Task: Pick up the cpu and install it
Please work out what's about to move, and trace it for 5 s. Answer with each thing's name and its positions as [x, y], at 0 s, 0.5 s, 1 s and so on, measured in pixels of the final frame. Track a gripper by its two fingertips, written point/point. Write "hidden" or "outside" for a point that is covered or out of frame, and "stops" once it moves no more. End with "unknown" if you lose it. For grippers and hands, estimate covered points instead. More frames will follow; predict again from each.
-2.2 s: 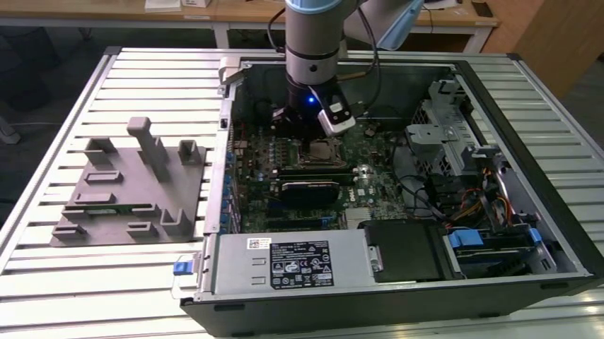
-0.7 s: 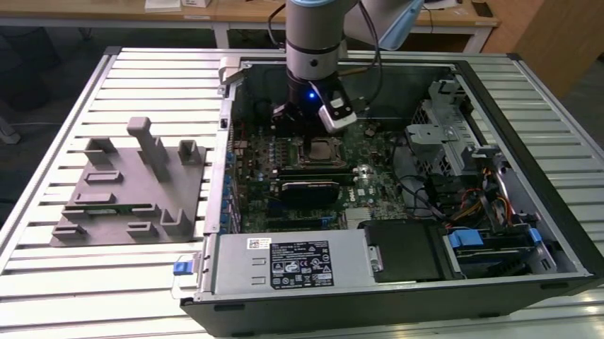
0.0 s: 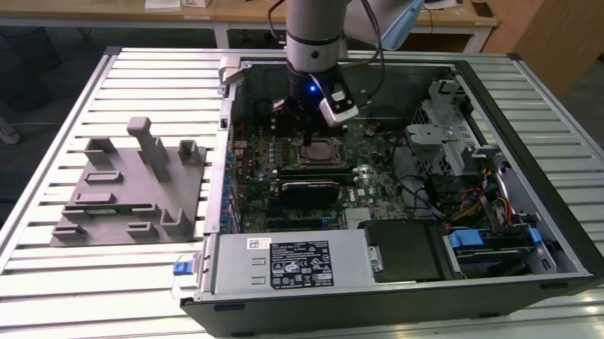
gripper: [308, 143]/[307, 143] [308, 140]/[308, 140] [308, 139]/[308, 139] [310, 139]/[310, 139] [316, 139]/[315, 139] stops

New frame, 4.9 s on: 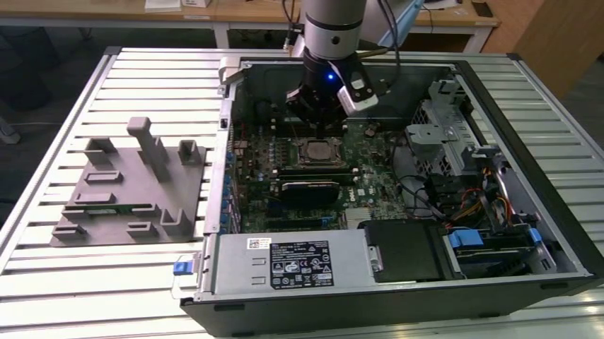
gripper: [320, 136]/[319, 136] [317, 136]/[316, 136] [313, 136]/[313, 136] [309, 136]/[309, 136] [305, 136]/[305, 136] [302, 136]/[301, 136] [298, 136]/[298, 136] [296, 136]/[295, 136] [291, 136]/[291, 136] [287, 135]/[286, 135] [284, 134]/[284, 134]

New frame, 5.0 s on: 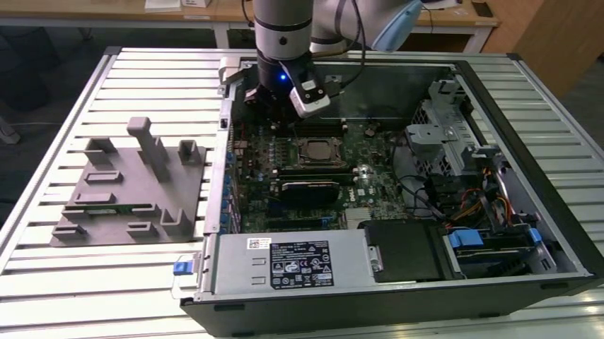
gripper: [284, 134]/[284, 134] [284, 134]/[284, 134] [284, 131]/[284, 131] [284, 128]/[284, 128] [284, 126]/[283, 126] [284, 125]/[283, 125] [284, 124]/[283, 124] [284, 123]/[283, 123] stops

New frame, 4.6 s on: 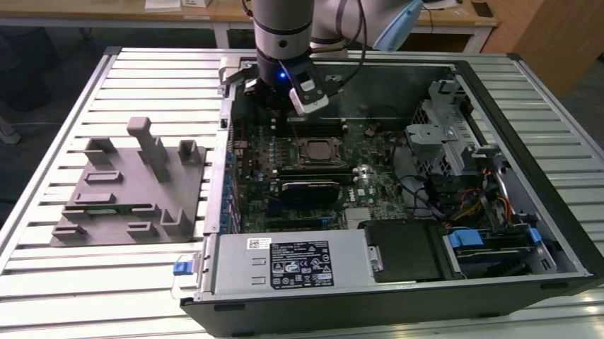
metal CPU socket lever: [291, 125] [293, 125] [297, 125] [302, 126] [314, 131] stops
gripper: [284, 120]/[284, 120] [287, 120]/[286, 120] [291, 119]/[290, 119] [296, 119]/[295, 119] [301, 119]/[300, 119] [302, 120]/[302, 120] [305, 122]/[305, 122] [308, 123]/[307, 123] [310, 124]/[310, 124] [313, 125]/[313, 125] [316, 125]/[316, 125]

